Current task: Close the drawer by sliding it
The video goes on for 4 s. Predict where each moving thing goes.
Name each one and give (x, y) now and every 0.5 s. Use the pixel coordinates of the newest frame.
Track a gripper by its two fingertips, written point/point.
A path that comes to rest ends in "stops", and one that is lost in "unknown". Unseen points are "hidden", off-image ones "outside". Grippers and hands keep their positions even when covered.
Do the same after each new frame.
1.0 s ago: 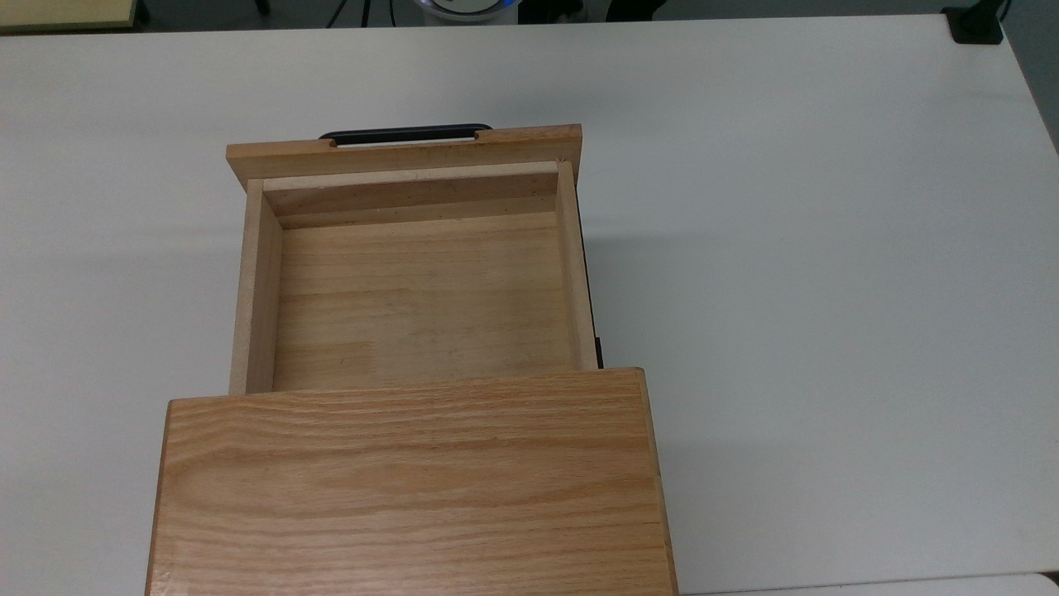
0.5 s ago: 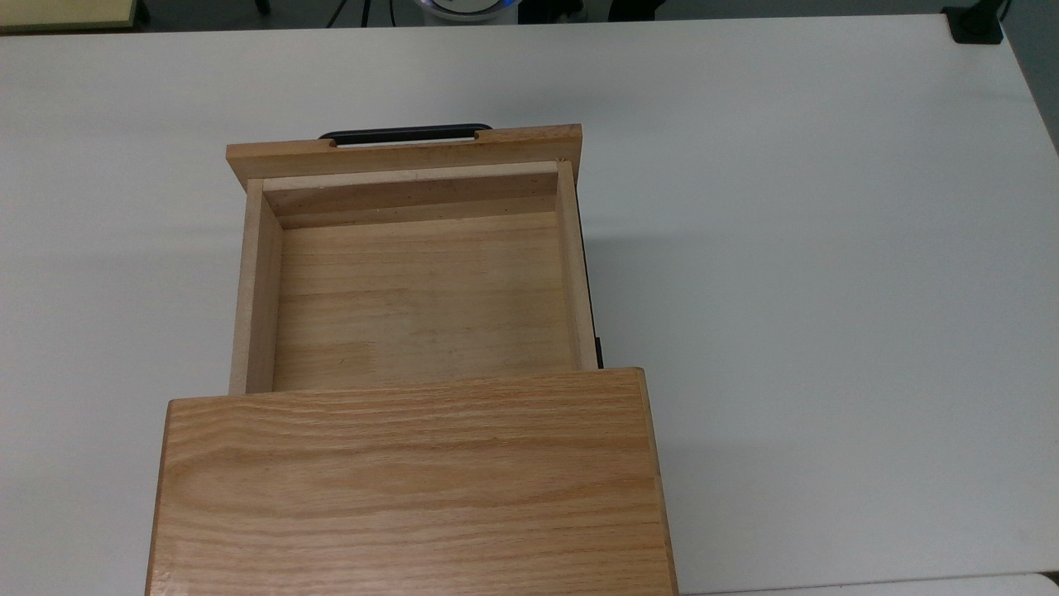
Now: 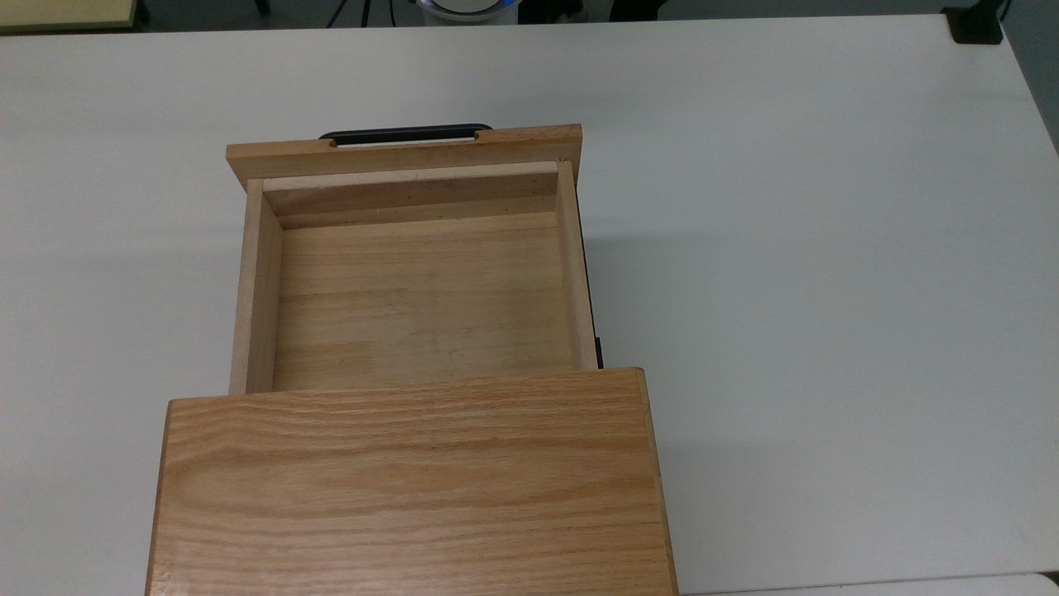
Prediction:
wooden drawer with black handle: (415, 278) (415, 278) (415, 295) (414, 365) (413, 432) (412, 492) (412, 518) stops
gripper: outside (407, 47)/(416, 47) (431, 153)/(440, 152) (432, 221)/(441, 221) (424, 289)/(434, 289) (418, 342)/(430, 342) (411, 355)/(424, 356) (414, 244)/(432, 246) (392, 59)/(464, 67)

